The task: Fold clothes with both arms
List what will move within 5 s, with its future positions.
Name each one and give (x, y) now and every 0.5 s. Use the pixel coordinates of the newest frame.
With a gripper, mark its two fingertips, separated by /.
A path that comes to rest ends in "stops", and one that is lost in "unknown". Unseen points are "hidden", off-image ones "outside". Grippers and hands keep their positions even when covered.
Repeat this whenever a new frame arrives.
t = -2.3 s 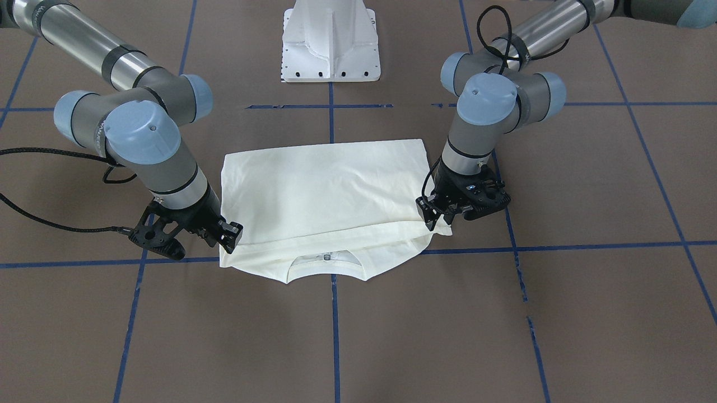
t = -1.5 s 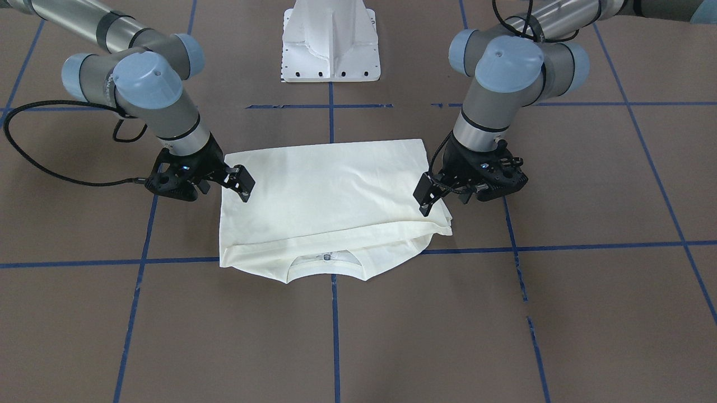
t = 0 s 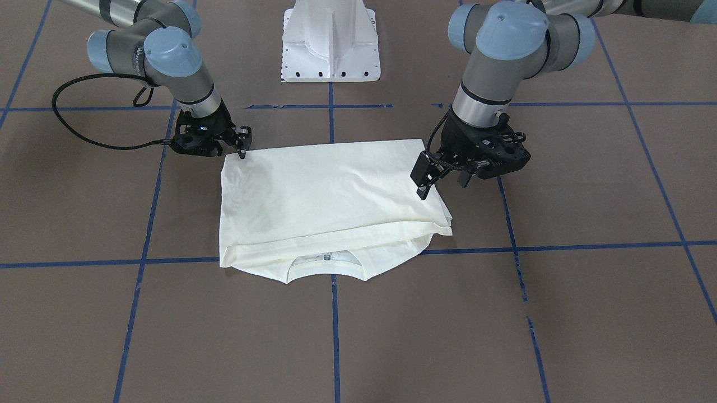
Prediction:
white T-shirt: (328, 207) (319, 197) (309, 187) (300, 177) (293, 168) (285, 159) stops
robot's left gripper: (459, 187)/(422, 197) (459, 187)/(421, 197) (459, 187)/(421, 198) (458, 187)/(421, 197) (456, 186)/(419, 196) (429, 159)/(397, 170) (391, 121)/(366, 133) (387, 117)/(365, 130) (395, 122)/(374, 135) stops
robot's right gripper: (244, 156)/(221, 154) (231, 156)/(231, 156) (226, 138)/(226, 138) (218, 92)/(217, 92) (221, 64)/(211, 64) (242, 72)/(209, 73) (242, 90)/(207, 91) (242, 95)/(207, 96) stops

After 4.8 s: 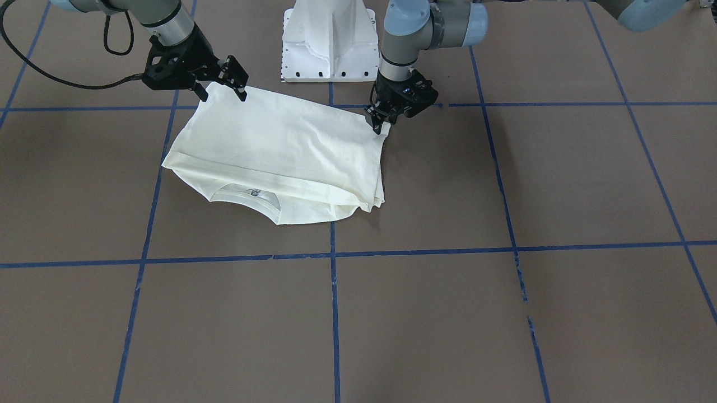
white T-shirt: (281, 154) (281, 155) (283, 157) (300, 174) (316, 189) (321, 203) (326, 217) (330, 226) stops
robot's left gripper: (392, 124)/(375, 134) (387, 128)/(380, 132) (387, 133)/(387, 134) (411, 172)/(410, 173) (415, 236)/(414, 237) (404, 283)/(404, 284) (398, 309)/(397, 310) (406, 317)/(404, 318) (440, 299)/(407, 310) (469, 251)/(428, 261) (478, 229)/(437, 237)
robot's right gripper: (244, 100)/(208, 100) (244, 100)/(208, 101) (243, 101)/(208, 101) (242, 102)/(207, 102) (239, 110)/(203, 109) (238, 111)/(203, 110) (238, 113)/(203, 112) (243, 120)/(207, 118) (256, 131)/(220, 129) (282, 135)/(245, 134) (300, 133)/(264, 135)

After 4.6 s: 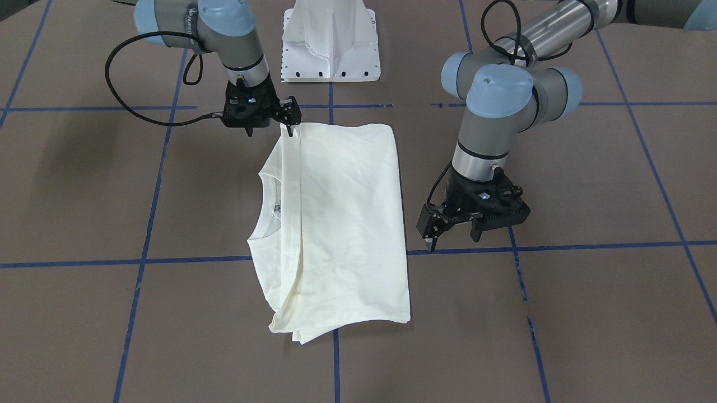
robot's left gripper: (472, 241)/(431, 249) (478, 228)/(438, 236) (478, 227)/(438, 235) (477, 226)/(437, 234) (472, 223)/(433, 231) (463, 220)/(425, 227) (461, 218)/(422, 226) (452, 207)/(415, 213) (415, 150)/(386, 159) (397, 118)/(370, 131) (398, 123)/(373, 136)
robot's right gripper: (290, 135)/(253, 135) (301, 132)/(265, 135) (298, 131)/(263, 135) (298, 134)/(263, 137) (289, 138)/(254, 141) (272, 146)/(235, 148) (252, 138)/(214, 140) (273, 134)/(233, 138) (280, 125)/(239, 130) stops

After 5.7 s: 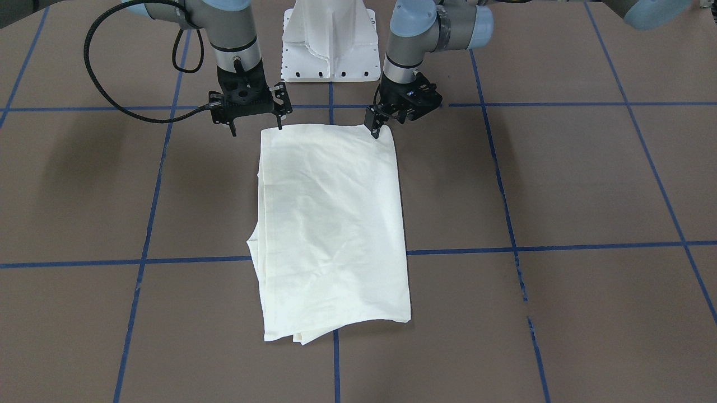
robot's left gripper: (399, 125)/(375, 138) (397, 125)/(375, 137) (389, 130)/(380, 135) (384, 132)/(383, 132) (383, 122)/(383, 123) stops
robot's right gripper: (278, 129)/(236, 135) (276, 130)/(235, 136) (275, 130)/(234, 136) (275, 131)/(233, 137) (280, 128)/(239, 131) (299, 118)/(263, 114) (297, 126)/(264, 118) (295, 130)/(263, 120) stops

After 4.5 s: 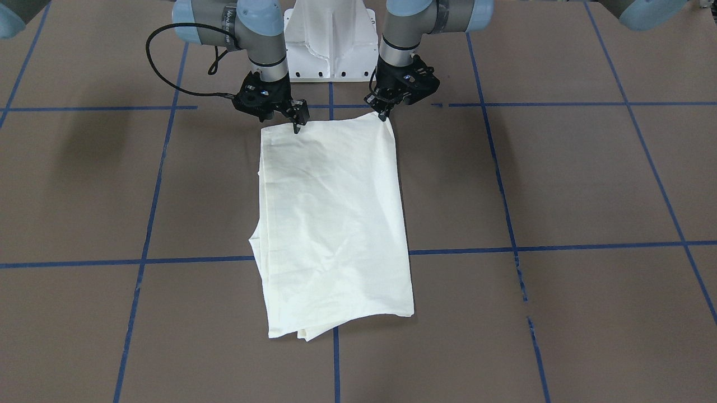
white T-shirt: (334, 224) (334, 224) (334, 224) (333, 223) (333, 223) (333, 222) (333, 217) (333, 210) (335, 196) (336, 181) (341, 203)
robot's left gripper: (383, 121)/(382, 121) (383, 121)/(382, 121) (383, 121)/(382, 121) (381, 121)/(381, 121) (382, 121)/(381, 122) (382, 122)/(381, 122) (381, 117)/(380, 117) (373, 83)/(372, 83) (374, 72)/(374, 72) (384, 100)/(383, 100) (396, 166)/(395, 166)
robot's right gripper: (296, 132)/(264, 122) (296, 132)/(265, 122) (298, 132)/(267, 122) (296, 132)/(270, 124) (289, 131)/(279, 128) (288, 130)/(287, 129) (289, 124)/(288, 124) (290, 94)/(289, 94) (293, 87)/(292, 87) (291, 126)/(290, 126) (303, 194)/(302, 194)

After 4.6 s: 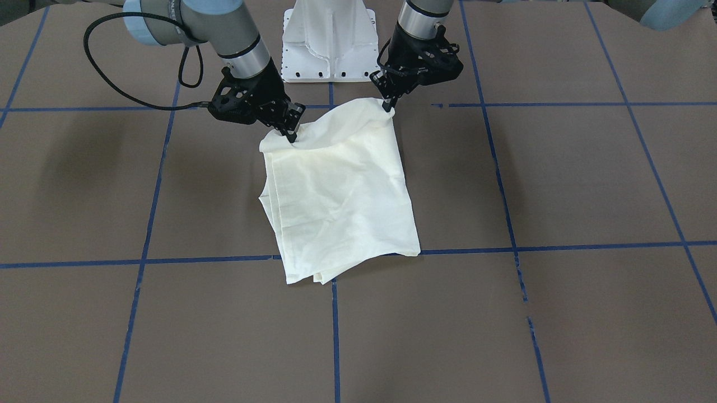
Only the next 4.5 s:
white T-shirt: (339, 193) (342, 207) (345, 222) (345, 230) stops
robot's left gripper: (387, 113)/(386, 113) (401, 187)/(400, 187) (407, 227)/(406, 228) (415, 244)/(412, 246) (450, 262)/(417, 275) (430, 229)/(395, 235) (408, 205)/(376, 208) (402, 207)/(370, 209) (394, 204)/(363, 204) (389, 194)/(358, 192)
robot's right gripper: (292, 141)/(291, 140) (309, 215)/(307, 215) (308, 249)/(306, 248) (307, 259)/(292, 253) (299, 270)/(265, 254) (291, 271)/(254, 256) (278, 271)/(240, 256) (267, 274)/(228, 258) (261, 274)/(223, 258) (254, 277)/(216, 260)

